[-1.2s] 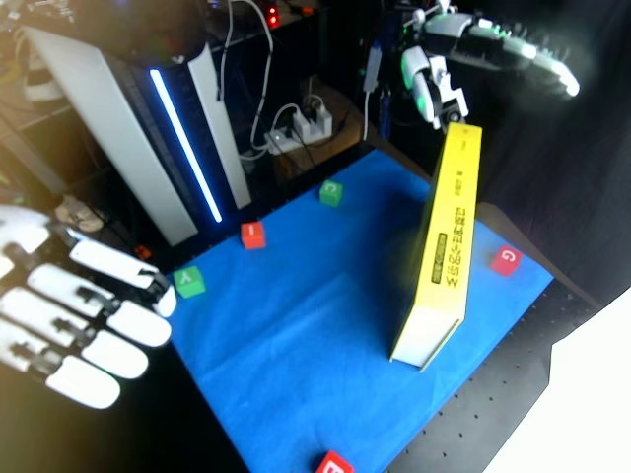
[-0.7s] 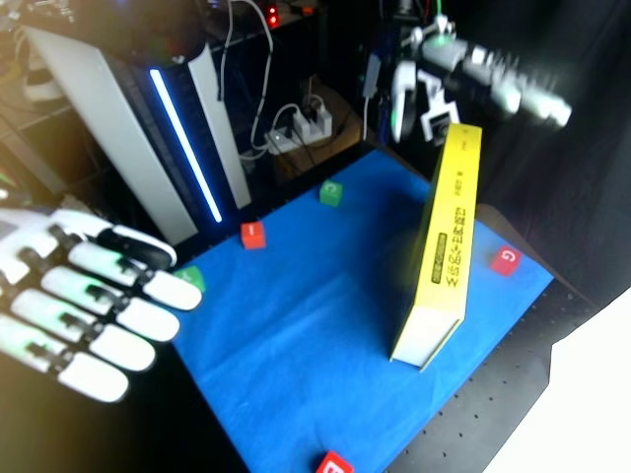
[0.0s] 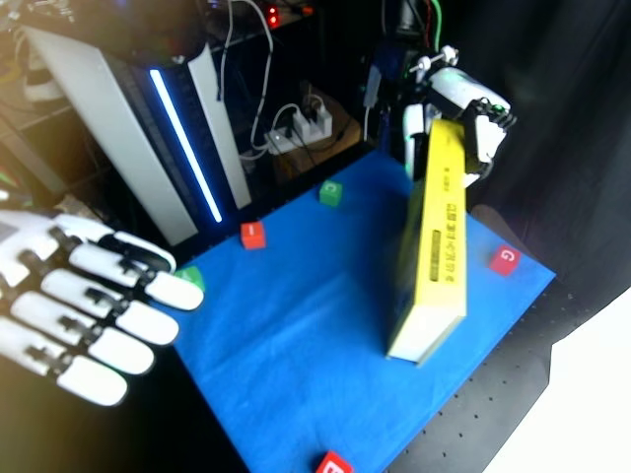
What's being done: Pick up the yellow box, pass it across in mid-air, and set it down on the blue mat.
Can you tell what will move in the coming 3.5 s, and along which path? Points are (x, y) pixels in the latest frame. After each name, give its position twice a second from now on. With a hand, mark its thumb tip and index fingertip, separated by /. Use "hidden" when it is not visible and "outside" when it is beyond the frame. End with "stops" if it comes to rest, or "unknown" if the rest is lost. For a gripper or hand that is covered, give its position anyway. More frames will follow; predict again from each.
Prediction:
yellow box: (429, 245) (362, 227) (333, 219) (338, 223) (328, 252) (303, 281) (245, 308) (237, 328)
left robot hand: (172, 267)/(200, 299) (175, 237)/(242, 220) (246, 260)/(336, 256) (248, 266)/(322, 274) (217, 266)/(274, 277) (179, 269)/(220, 289) (135, 284)/(165, 345) (139, 296)/(159, 367)
right robot hand: (410, 175)/(473, 168) (373, 148)/(420, 157) (355, 119)/(395, 142) (360, 114)/(408, 134) (393, 114)/(504, 107) (421, 110)/(584, 79) (428, 100)/(590, 69) (430, 100)/(591, 71)

